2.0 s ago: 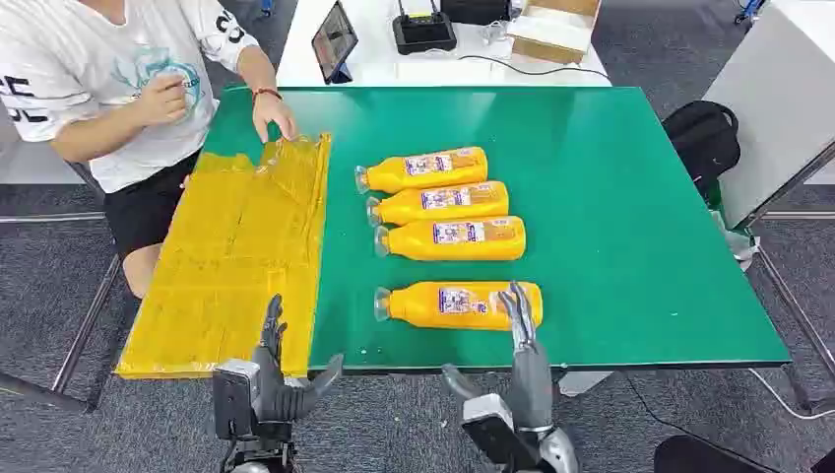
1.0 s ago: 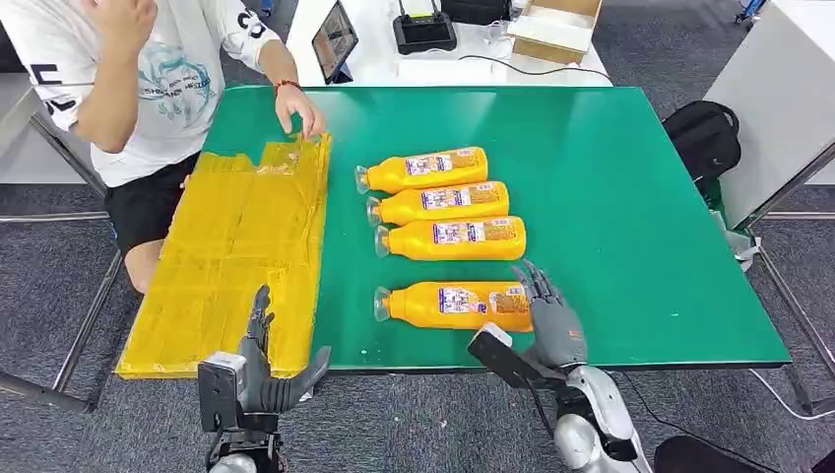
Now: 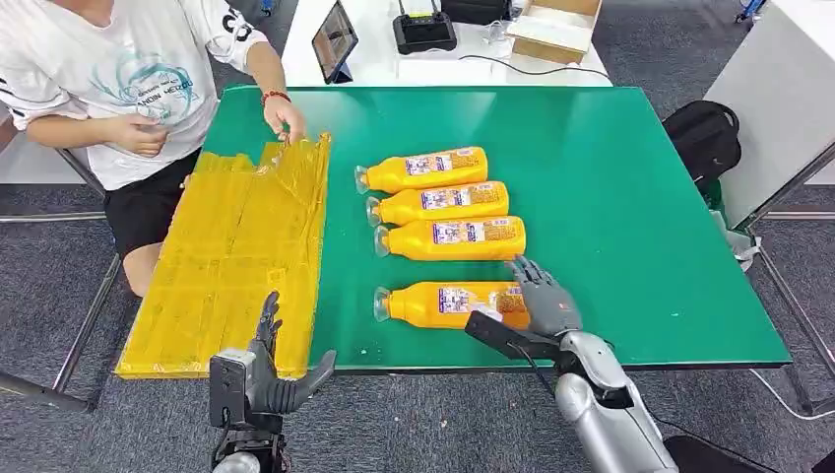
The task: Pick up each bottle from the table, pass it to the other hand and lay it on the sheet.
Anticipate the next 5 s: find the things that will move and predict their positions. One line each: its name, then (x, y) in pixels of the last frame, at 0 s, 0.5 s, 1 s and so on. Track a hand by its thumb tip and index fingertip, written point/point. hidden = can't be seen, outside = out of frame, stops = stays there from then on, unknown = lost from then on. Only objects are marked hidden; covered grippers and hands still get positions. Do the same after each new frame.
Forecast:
orange juice bottle: (461, 304) (460, 304) (457, 302) (452, 298) (446, 293) (438, 241) (428, 241) (417, 256) (402, 264) (369, 280) (324, 321)
left robot hand: (331, 353)/(275, 293) (341, 358)/(290, 298) (351, 361)/(304, 300) (355, 361)/(308, 301) (358, 362)/(312, 302) (354, 366)/(306, 307) (351, 359)/(308, 294) (349, 350)/(312, 275) (350, 345)/(314, 265) (357, 350)/(317, 270) (356, 351)/(321, 276)
right robot hand: (481, 318)/(508, 263) (488, 328)/(486, 265) (495, 330)/(486, 267) (491, 327)/(483, 272) (486, 325)/(481, 276) (469, 297)/(484, 236) (452, 302)/(478, 237) (436, 317)/(468, 251) (419, 328)/(454, 261) (397, 349)/(423, 280) (355, 383)/(369, 314)
human hand on the left: (155, 122)/(167, 133) (222, 112)/(233, 130) (291, 133)/(295, 153) (300, 139)/(309, 159) (309, 145)/(323, 166) (313, 145)/(328, 166) (304, 140)/(319, 157) (294, 133)/(306, 145) (277, 122)/(290, 135) (230, 108)/(241, 115) (193, 85)/(203, 91)
human hand on the right: (282, 136)/(294, 141) (276, 133)/(297, 141) (289, 104)/(313, 122) (319, 62)/(341, 74) (349, 19)/(369, 25) (363, 15)/(385, 15) (350, 68)/(369, 70) (330, 134)/(345, 139) (322, 172)/(333, 178) (320, 167)/(330, 178) (317, 155)/(330, 165)

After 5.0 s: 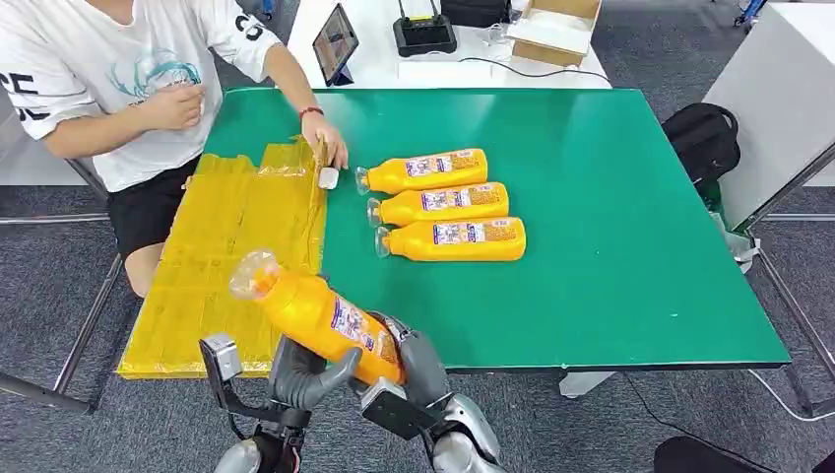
orange juice bottle: (324, 321) (321, 328) (317, 336) (317, 335) (317, 328) (300, 305) (256, 271) (243, 233) (235, 244) (228, 255) (222, 265)
orange juice bottle: (453, 239) (453, 239) (453, 239) (453, 239) (453, 239) (453, 239) (453, 239) (453, 245) (455, 272) (458, 299) (459, 321)
left robot hand: (356, 351)/(321, 276) (354, 351)/(321, 279) (351, 348)/(322, 284) (350, 346)/(326, 294) (351, 342)/(331, 293) (336, 315)/(321, 282) (294, 279)/(258, 249) (264, 255)/(220, 202) (261, 263)/(223, 211) (258, 271)/(226, 221) (256, 277)/(230, 229)
right robot hand: (355, 383)/(369, 314) (350, 387)/(364, 320) (346, 392)/(357, 325) (345, 394)/(352, 322) (342, 396)/(344, 303) (361, 364)/(371, 266) (412, 346)/(403, 248) (435, 351)/(438, 227) (431, 358)/(430, 228) (426, 365)/(422, 228) (422, 370)/(413, 230)
human hand on the left: (193, 85)/(203, 91) (201, 79)/(216, 91) (193, 85)/(203, 93) (199, 91)/(208, 99) (207, 92)/(216, 99) (221, 63)/(231, 69) (224, 47)/(237, 54) (227, 75)/(236, 84) (297, 157)/(301, 178) (367, 238)/(367, 272) (423, 302)/(419, 345)
human hand on the right: (317, 155)/(330, 165) (264, 91)/(270, 98) (183, 18)/(178, 22) (189, 78)/(196, 88) (214, 91)/(216, 101) (223, 81)/(219, 90) outside outside outside outside outside
bystander's hand: outside outside outside outside outside outside outside (774, 427)/(738, 414) (769, 430)/(729, 415) (764, 434)/(721, 416) (765, 437)/(719, 417)

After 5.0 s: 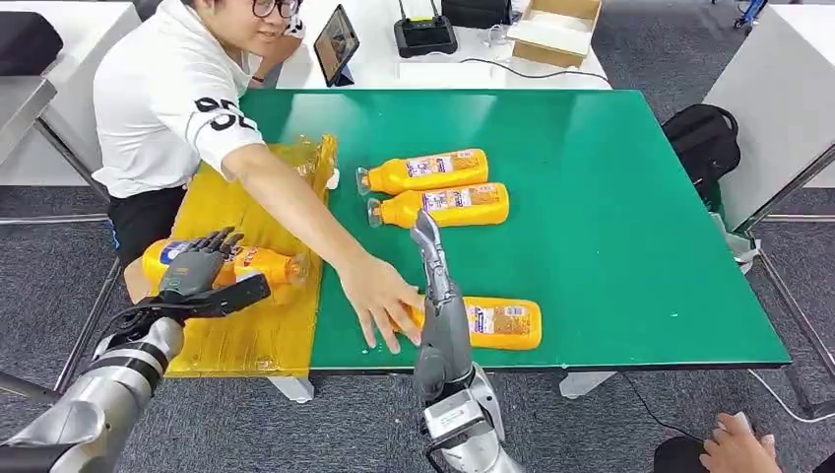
orange juice bottle: (222, 265) (219, 270) (217, 275) (217, 276) (217, 276) (217, 277) (221, 242) (229, 141) (244, 152) stops
orange juice bottle: (459, 321) (459, 320) (459, 319) (459, 319) (459, 319) (459, 319) (459, 318) (463, 315) (482, 312) (488, 307) (482, 301)
left robot hand: (256, 277)/(231, 229) (244, 254)/(220, 210) (233, 230)/(209, 192) (221, 234)/(163, 197) (238, 257)/(164, 216) (263, 290)/(190, 243) (279, 294)/(211, 244) (292, 296)/(228, 244) (295, 297)/(233, 247) (300, 297)/(239, 247) (302, 297)/(241, 249)
right robot hand: (421, 370)/(412, 230) (385, 362)/(401, 233) (348, 355)/(390, 236) (387, 302)/(414, 206) (427, 277)/(441, 189) (455, 296)/(463, 227) (458, 332)/(452, 265) (474, 344)/(461, 273) (499, 341)/(483, 275) (503, 333)/(488, 280) (497, 330)/(483, 275)
human hand on the left: (423, 302)/(419, 344) (293, 210)/(297, 238) (163, 118)/(174, 133) (170, 104)/(183, 116) (171, 104)/(184, 117) (173, 142)/(182, 161) (181, 216)/(175, 245) (183, 129)/(179, 149) (180, 136)/(181, 155) (167, 243)/(153, 271) (166, 243)/(151, 272)
bystander's hand: (767, 438)/(720, 417) (795, 440)/(762, 422) (823, 441)/(803, 428) outside outside outside outside outside outside outside outside

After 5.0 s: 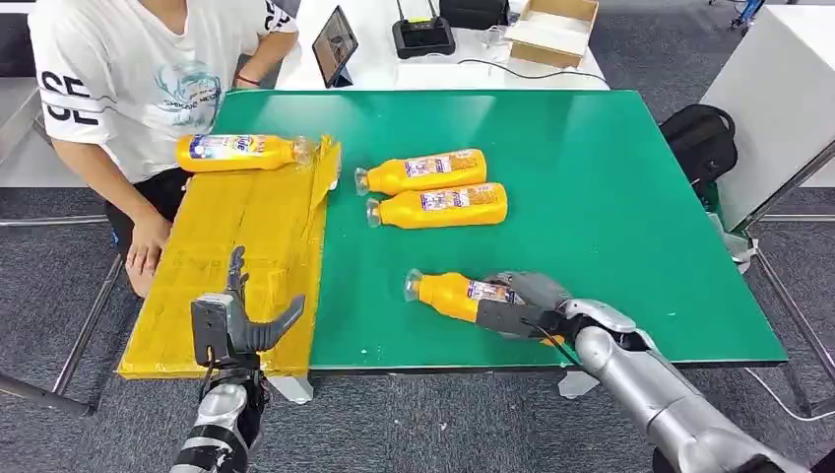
orange juice bottle: (485, 306) (432, 240) (443, 237) (429, 247) (375, 278) (337, 299) (329, 302) (329, 303) (314, 293) (280, 268) (246, 243)
orange juice bottle: (441, 206) (441, 206) (441, 206) (441, 206) (441, 206) (441, 206) (441, 205) (450, 238) (463, 293) (464, 302) (464, 312)
left robot hand: (301, 297)/(240, 248) (311, 303)/(252, 252) (344, 317)/(306, 244) (365, 326)/(339, 240) (367, 327)/(343, 242) (368, 323)/(342, 243) (365, 318)/(340, 251) (363, 318)/(348, 263) (349, 305)/(322, 258) (317, 274)/(267, 244) (285, 244)/(212, 230)
right robot hand: (501, 333)/(484, 278) (447, 289)/(462, 229) (451, 290)/(476, 225) (434, 303)/(461, 235) (386, 336)/(404, 264) (350, 357)/(364, 285) (343, 362)/(357, 291) (340, 363)/(355, 291) (343, 359)/(354, 288) (357, 352)/(354, 280) (370, 345)/(355, 271)
human hand on the left: (166, 243)/(151, 272) (168, 243)/(154, 270) (168, 243)/(154, 271) (168, 243)/(154, 272) (168, 243)/(154, 272) (157, 235)/(150, 244) (311, 152)/(311, 154) (432, 230)/(420, 253) (384, 251)/(383, 279) (270, 242)/(267, 264) (156, 234)/(151, 249)

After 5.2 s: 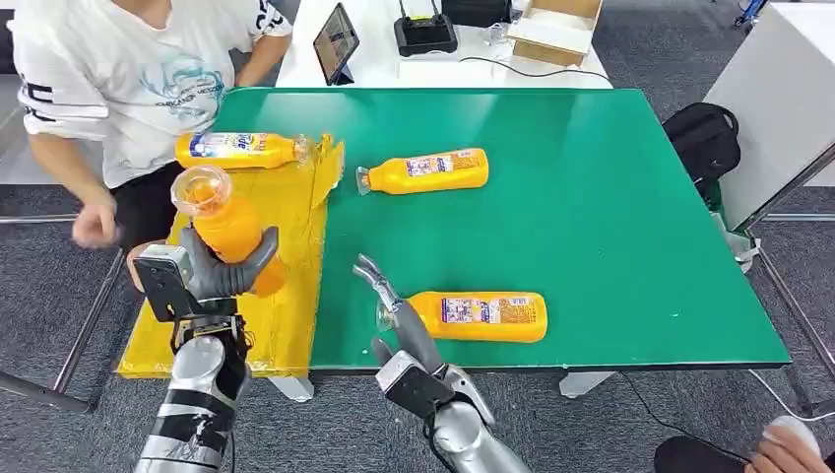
orange juice bottle: (232, 233) (232, 247) (235, 274) (236, 278) (238, 279) (239, 280) (240, 281) (239, 281) (233, 249) (222, 197) (228, 185)
orange juice bottle: (465, 316) (465, 316) (465, 316) (465, 316) (465, 316) (465, 316) (465, 316) (465, 316) (464, 312) (463, 306) (451, 286)
left robot hand: (273, 231)/(190, 225) (266, 258)/(237, 218) (267, 287)/(266, 248) (266, 282)/(269, 245) (265, 268)/(272, 234) (263, 254)/(274, 224) (253, 255)/(235, 221) (238, 267)/(167, 225) (245, 275)/(159, 227) (267, 281)/(192, 230) (278, 280)/(206, 229)
right robot hand: (376, 342)/(355, 268) (390, 343)/(394, 234) (359, 347)/(393, 231) (339, 348)/(384, 237) (337, 349)/(378, 242) (335, 350)/(373, 246) (369, 345)/(396, 252) (427, 336)/(438, 258) (467, 333)/(468, 262) (494, 336)/(488, 265) (481, 319)/(475, 262)
human hand on the left: (111, 230)/(104, 243) (156, 241)/(137, 274) (155, 246)/(139, 277) (156, 246)/(141, 277) (157, 245)/(143, 276) (159, 244)/(145, 274) (153, 225)/(140, 251) (142, 194)/(130, 214) (150, 178)/(138, 195) (171, 173)/(158, 189) (160, 161)/(156, 207)
bystander's hand: (805, 442)/(767, 429) (756, 431)/(723, 424) (751, 436)/(713, 426) (768, 441)/(730, 428) (788, 440)/(758, 430) (808, 439)/(786, 432) outside outside outside outside outside

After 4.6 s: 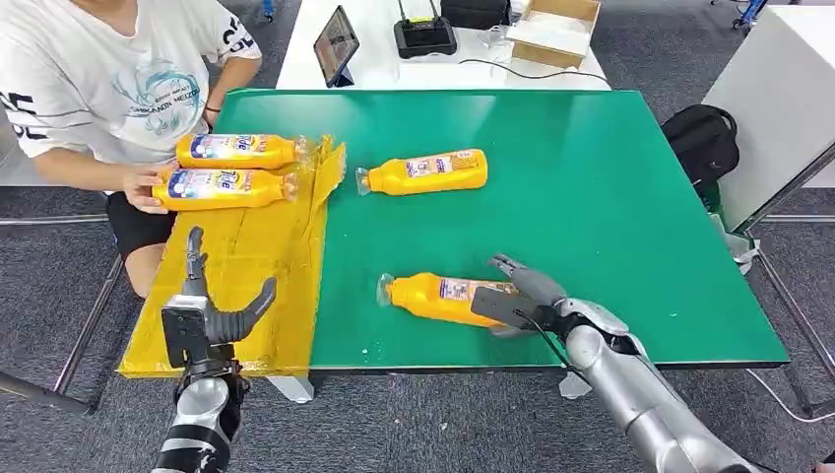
orange juice bottle: (462, 301) (449, 282) (440, 290) (458, 220) (453, 202) (395, 247) (355, 277) (343, 284) (336, 292) (342, 300) (342, 298)
orange juice bottle: (424, 171) (424, 171) (424, 171) (430, 188) (423, 262) (428, 305) (435, 305) stops
left robot hand: (271, 280)/(197, 229) (279, 280)/(209, 229) (284, 282)/(217, 231) (286, 282)/(216, 234) (311, 284)/(256, 229) (343, 297)/(301, 235) (352, 307)/(316, 238) (349, 311)/(320, 232) (352, 315)/(330, 232) (372, 318)/(357, 252) (372, 313)/(357, 256)
right robot hand: (493, 331)/(491, 261) (478, 316)/(471, 263) (467, 324)/(463, 273) (471, 279)/(497, 223) (464, 271)/(502, 210) (420, 308)/(445, 244) (387, 334)/(403, 268) (374, 343)/(390, 278) (362, 352)/(380, 289) (356, 361)/(379, 302) (354, 362)/(379, 302)
human hand on the left: (175, 167)/(160, 183) (157, 159)/(155, 213) (166, 243)/(154, 278) (166, 244)/(154, 279) (165, 245)/(154, 280) (163, 250)/(152, 284) (162, 249)/(152, 282) (164, 243)/(154, 276) (165, 238)/(155, 269) stops
human hand on the right: (207, 123)/(213, 131) (206, 124)/(211, 132) (194, 44)/(192, 59) (338, 143)/(347, 166) (387, 258)/(401, 276) (386, 300)/(402, 317) (326, 230)/(339, 248) (222, 124)/(226, 138) (137, 42)/(135, 52) (150, 65)/(152, 75) (211, 100)/(216, 108)

